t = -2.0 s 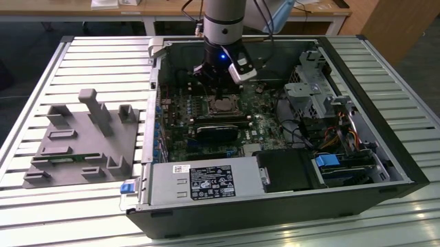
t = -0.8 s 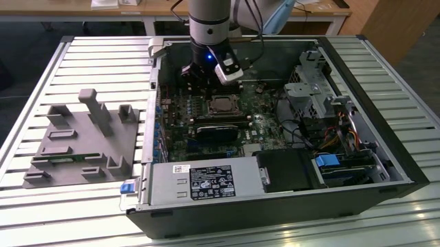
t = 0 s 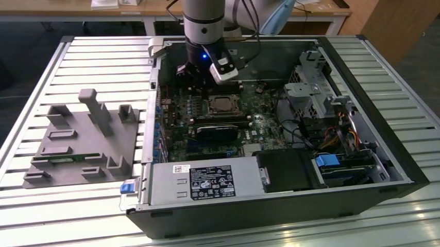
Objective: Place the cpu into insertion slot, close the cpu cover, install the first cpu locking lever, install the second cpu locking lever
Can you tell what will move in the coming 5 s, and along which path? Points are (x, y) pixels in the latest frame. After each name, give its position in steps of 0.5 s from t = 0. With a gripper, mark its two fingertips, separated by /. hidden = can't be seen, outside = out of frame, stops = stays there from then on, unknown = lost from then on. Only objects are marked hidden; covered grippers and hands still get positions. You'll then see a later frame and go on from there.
gripper: (206, 101)/(205, 101) (206, 99)/(206, 99) (206, 97)/(206, 97) (207, 94)/(207, 94) (207, 92)/(207, 92) (205, 91)/(205, 91) (202, 91)/(202, 91) (201, 91)/(201, 91) (200, 90)/(200, 90) (199, 88)/(199, 88) (199, 86)/(198, 86)

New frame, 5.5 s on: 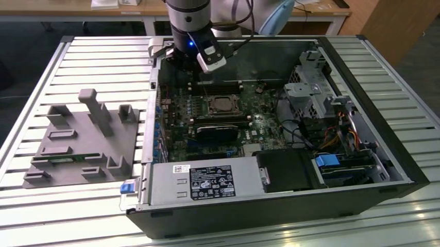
metal CPU locking lever: (204, 88) (204, 88) (204, 88) (204, 88) (205, 88) (208, 87) (215, 89) (219, 91) stops
gripper: (198, 83)/(197, 83) (197, 81)/(197, 81) (197, 82)/(197, 82) (197, 83)/(197, 83) (200, 83)/(199, 83) (203, 83)/(203, 83) (208, 83)/(208, 83) (210, 83)/(210, 83) stops

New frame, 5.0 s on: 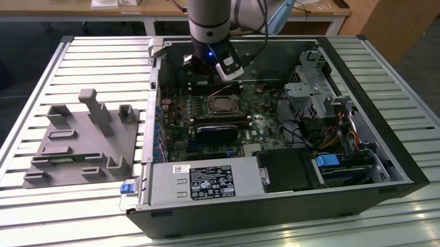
gripper: (212, 85)/(211, 85) (215, 85)/(214, 85) (218, 85)/(218, 85) (220, 86)/(220, 86) (222, 87)/(221, 87) stops

